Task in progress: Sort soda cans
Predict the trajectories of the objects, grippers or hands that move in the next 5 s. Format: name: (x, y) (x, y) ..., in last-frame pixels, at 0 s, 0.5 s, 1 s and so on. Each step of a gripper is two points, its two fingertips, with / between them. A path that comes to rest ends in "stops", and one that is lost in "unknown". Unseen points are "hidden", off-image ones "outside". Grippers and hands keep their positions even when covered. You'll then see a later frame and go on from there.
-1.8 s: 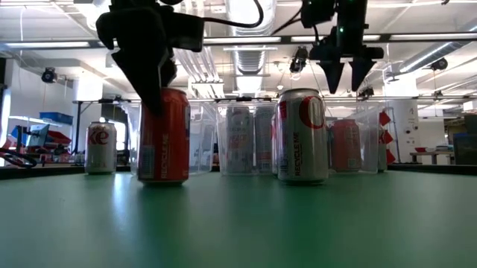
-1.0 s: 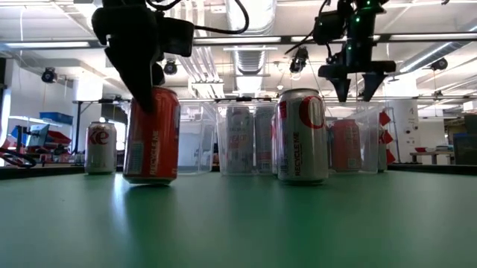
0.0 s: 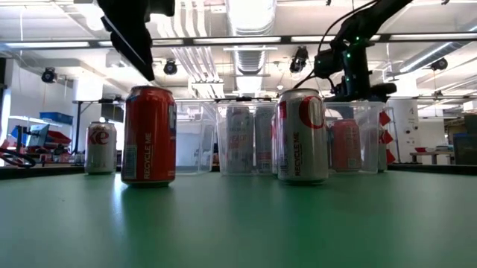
orange Fanta can: (148, 136) (148, 136) (148, 136) (148, 136) (148, 136) (148, 136) (148, 136) (148, 136) (148, 136) (169, 135) (186, 134)
left gripper: (152, 80)/(152, 77) (164, 62)/(159, 68) (174, 52)/(162, 64) (171, 94)/(156, 97) (166, 116)/(153, 116) (174, 88)/(162, 94) (158, 60)/(154, 52) (124, 105)/(125, 104) (131, 141)/(139, 138) (153, 159)/(160, 152) (182, 159)/(182, 153)
right gripper: (346, 132)/(361, 131) (350, 124)/(368, 122) (351, 111)/(372, 109) (342, 92)/(364, 92) (339, 91)/(361, 93) (326, 83)/(347, 87) (296, 51)/(309, 62) (277, 29)/(285, 48) (282, 42)/(285, 61) (266, 59)/(266, 78) (247, 64)/(247, 84)

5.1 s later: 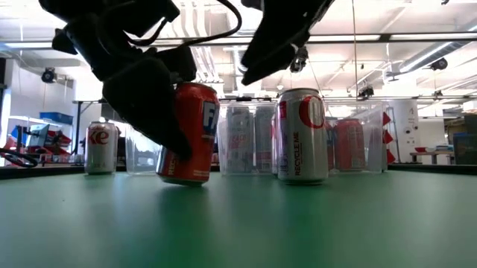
orange Fanta can: (189, 134) (188, 134) (184, 135) (200, 97) (273, 41) (331, 75) (339, 117) (336, 131) (332, 138) (329, 142) (328, 143)
left gripper: (189, 159)/(186, 153) (184, 163)/(184, 155) (179, 160)/(179, 153) (166, 120)/(162, 125) (163, 59)/(152, 79) (178, 15)/(164, 47) (182, 8)/(166, 42) (180, 13)/(164, 45) (179, 19)/(161, 49) (178, 21)/(160, 51) (177, 22)/(160, 52)
right gripper: (243, 65)/(244, 84) (203, 97)/(214, 109) (178, 116)/(196, 122) (189, 76)/(209, 85) (263, 23)/(280, 31) (323, 64)/(335, 65) (329, 105)/(343, 106) (326, 118)/(340, 121) (323, 126)/(337, 129) (321, 130)/(336, 133) (320, 130)/(335, 133)

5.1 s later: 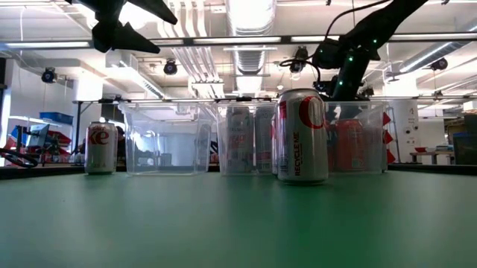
right gripper: (320, 130)/(335, 133) (319, 129)/(339, 131) (329, 96)/(343, 95) (359, 85)/(363, 83) (384, 84)/(396, 87) (377, 110)/(392, 113) (373, 122)/(387, 125) (370, 126)/(383, 129) (367, 130)/(379, 133) stops

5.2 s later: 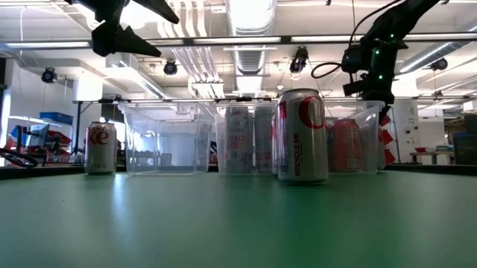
left gripper: (179, 22)/(161, 55) (179, 22)/(161, 55) (180, 26)/(162, 57) (182, 29)/(162, 59) (182, 36)/(161, 64) (181, 43)/(160, 68) (181, 50)/(161, 73) (178, 58)/(164, 78) (165, 67)/(157, 81) (164, 77)/(156, 87) (170, 83)/(158, 92)
right gripper: (364, 129)/(374, 131) (364, 129)/(375, 131) (360, 115)/(369, 115) (355, 100)/(364, 98) (350, 99)/(364, 98) (352, 105)/(369, 104) (360, 105)/(379, 104) (375, 100)/(396, 98) (375, 107)/(397, 107) (368, 116)/(389, 117) (364, 129)/(383, 131)

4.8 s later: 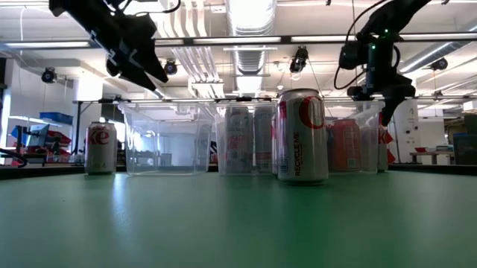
silver Diet Coke can: (373, 147) (373, 147) (374, 146) (382, 145) (390, 145) stops
left gripper: (167, 82)/(155, 90) (174, 86)/(162, 95) (177, 87)/(165, 96) (177, 88)/(164, 97) (176, 89)/(163, 98) (173, 89)/(162, 97) (169, 88)/(160, 95) (168, 82)/(159, 90) (168, 72)/(160, 83) (169, 68)/(160, 81) (169, 64)/(158, 79)
right gripper: (364, 125)/(385, 127) (363, 136)/(382, 138) (364, 140)/(381, 143) (373, 139)/(390, 141) (380, 137)/(398, 139) (382, 132)/(402, 136) (382, 127)/(403, 131) (375, 113)/(399, 118) (354, 95)/(384, 99) (320, 83)/(349, 88) (309, 88)/(326, 92)

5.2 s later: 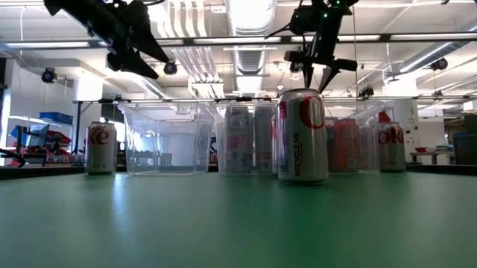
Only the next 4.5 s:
left gripper: (169, 63)/(157, 78) (162, 58)/(153, 75) (163, 63)/(153, 78) (161, 65)/(151, 81) (160, 66)/(150, 81) (160, 65)/(151, 80) (161, 65)/(152, 80) (162, 58)/(153, 74) (164, 40)/(155, 58) (165, 22)/(158, 42)
right gripper: (307, 92)/(318, 95) (313, 95)/(317, 97) (344, 101)/(348, 101) (352, 111)/(356, 110) (357, 116)/(361, 115) (358, 116)/(363, 115) (357, 118)/(361, 117) (352, 116)/(358, 115) (352, 103)/(360, 103) (352, 91)/(362, 91)

